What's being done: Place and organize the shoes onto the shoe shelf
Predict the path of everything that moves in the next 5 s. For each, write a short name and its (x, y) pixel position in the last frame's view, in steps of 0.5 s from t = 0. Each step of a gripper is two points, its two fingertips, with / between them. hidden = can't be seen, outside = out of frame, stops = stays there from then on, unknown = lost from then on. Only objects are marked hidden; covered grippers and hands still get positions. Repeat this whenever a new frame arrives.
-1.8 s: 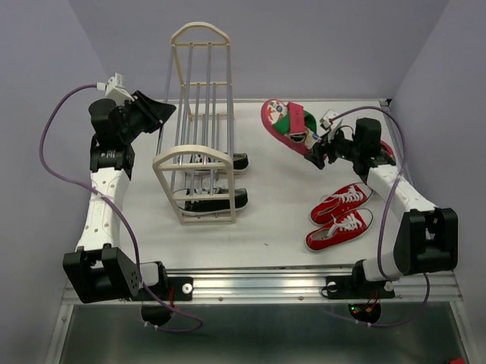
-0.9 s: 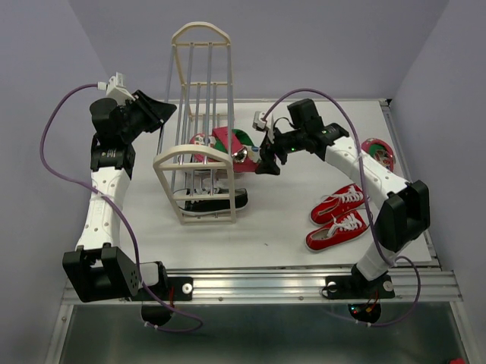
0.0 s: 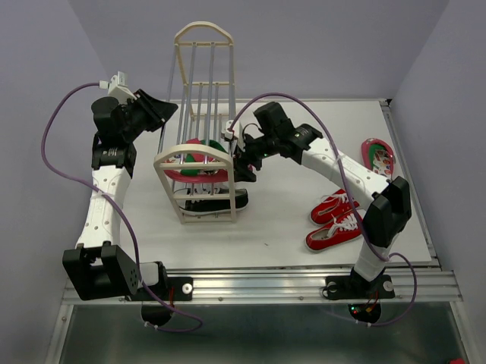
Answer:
pink sandal with green strap: (378, 164) (378, 164) (378, 164) (378, 164) (378, 164) (378, 164) (378, 164) (378, 164) (379, 164) (377, 163) (358, 136)
robot's right gripper: (231, 179)/(233, 158) (229, 179)/(231, 158) (227, 174)/(230, 147) (250, 156)/(265, 132) (358, 126)/(383, 130) (384, 151)/(407, 159) (372, 163)/(395, 169) (371, 166)/(395, 172) (365, 178)/(389, 184) (367, 179)/(384, 183) (362, 157)/(384, 157)

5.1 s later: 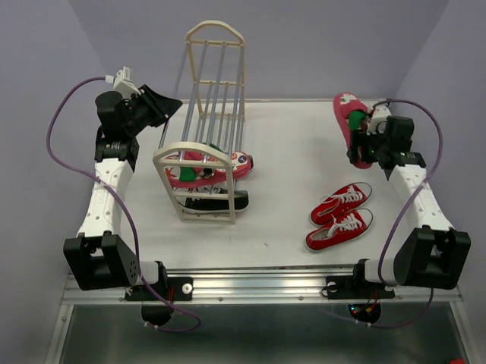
pink sandal with green strap: (353, 129) (260, 124) (235, 125) (222, 123) (215, 125) (213, 129) stops
robot's right gripper: (348, 152)/(369, 149) (279, 147)/(289, 126) (252, 145)/(257, 122) (242, 144)/(247, 122) (232, 145)/(237, 123) (229, 147)/(236, 121) (229, 152)/(235, 125) (236, 138)/(251, 115) (285, 142)/(315, 135) (328, 183)/(352, 198) (325, 202)/(346, 217)

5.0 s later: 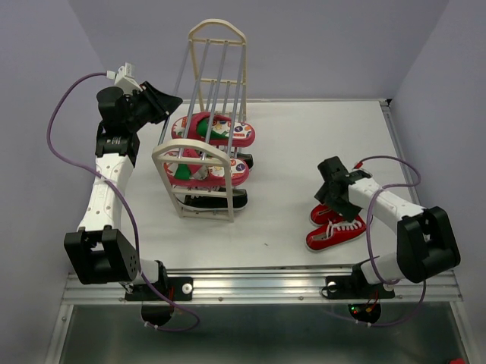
red sneaker: (341, 202) (338, 200) (312, 184) (298, 187) (298, 187) (298, 187) (298, 187) (296, 164) (292, 108) (233, 81) (207, 101)
robot's right gripper: (325, 201)/(346, 217) (328, 205)/(337, 209) (315, 191)/(320, 192) (295, 193)/(316, 187) (287, 188)/(308, 181) (292, 202)/(315, 196) (292, 210)/(314, 204) (301, 202)/(315, 198) (292, 141)/(308, 133) (247, 119)/(254, 100) (221, 136)/(225, 115)

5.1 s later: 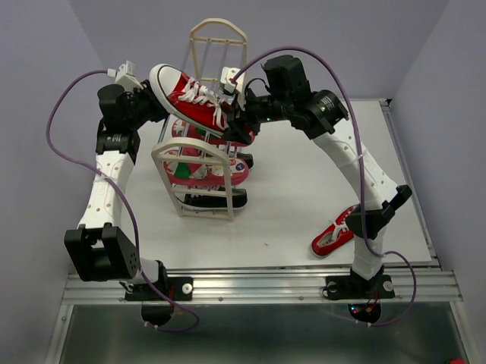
red sneaker: (202, 105) (200, 104) (192, 109) (191, 110) (191, 110) (191, 112) (191, 114) (192, 116) stops
robot's left gripper: (178, 99)/(181, 98) (178, 99)/(181, 98) (178, 100)/(181, 98) (164, 107)/(177, 99) (147, 105)/(167, 93) (109, 81)/(132, 64) (88, 77)/(111, 59) (82, 74)/(107, 56) (88, 83)/(113, 65) (98, 96)/(122, 80) (107, 108)/(129, 92)
robot's right gripper: (220, 136)/(224, 116) (219, 136)/(224, 116) (206, 135)/(211, 104) (205, 138)/(209, 106) (206, 140)/(210, 107) (207, 140)/(210, 107) (206, 143)/(207, 108) (203, 136)/(207, 102) (205, 99)/(222, 67) (329, 111)/(358, 121) (334, 216)/(359, 232)

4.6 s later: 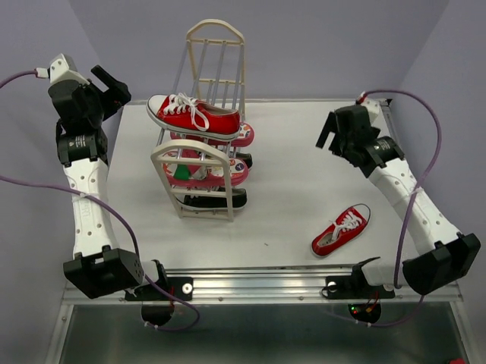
red sneaker: (341, 230) (340, 230) (339, 230) (324, 208) (306, 180) (303, 180) (303, 180) (302, 180) (296, 155) (279, 71) (243, 54)
robot's left gripper: (100, 100)/(123, 84) (108, 107)/(130, 92) (111, 109)/(132, 94) (113, 110)/(134, 95) (114, 110)/(134, 95) (114, 111)/(134, 95) (115, 111)/(134, 95) (115, 112)/(135, 95) (115, 112)/(135, 95) (119, 113)/(138, 97) (119, 113)/(139, 98)
robot's right gripper: (327, 138)/(355, 149) (331, 233)/(355, 250) (322, 233)/(345, 249) (330, 226)/(331, 226) (311, 188)/(315, 188) (295, 174)/(318, 170) (293, 192)/(316, 189) (289, 199)/(313, 196) (298, 195)/(312, 192) (281, 98)/(298, 88) (240, 87)/(250, 71)

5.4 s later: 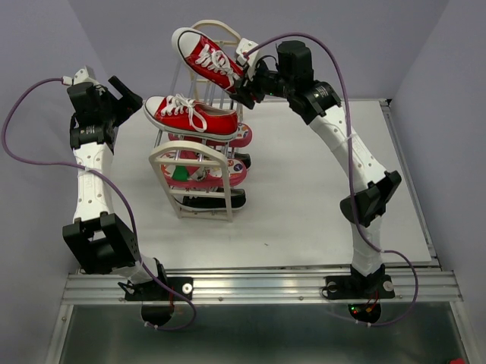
red sneaker: (213, 63) (205, 58) (194, 61) (190, 65) (183, 72) (183, 72) (183, 72) (183, 72) (183, 72) (185, 72) (192, 72)
robot's left gripper: (120, 113)/(139, 98) (119, 112)/(139, 97) (119, 113)/(139, 98) (113, 113)/(134, 97) (105, 109)/(127, 93) stops
robot's right gripper: (228, 95)/(237, 76) (222, 90)/(231, 70) (214, 93)/(223, 73) (211, 89)/(224, 63) (211, 82)/(222, 61) (215, 79)/(217, 75) (219, 75)/(233, 53) (223, 68)/(241, 40) (213, 78)/(225, 55) (218, 67)/(219, 66) (224, 65)/(225, 64)

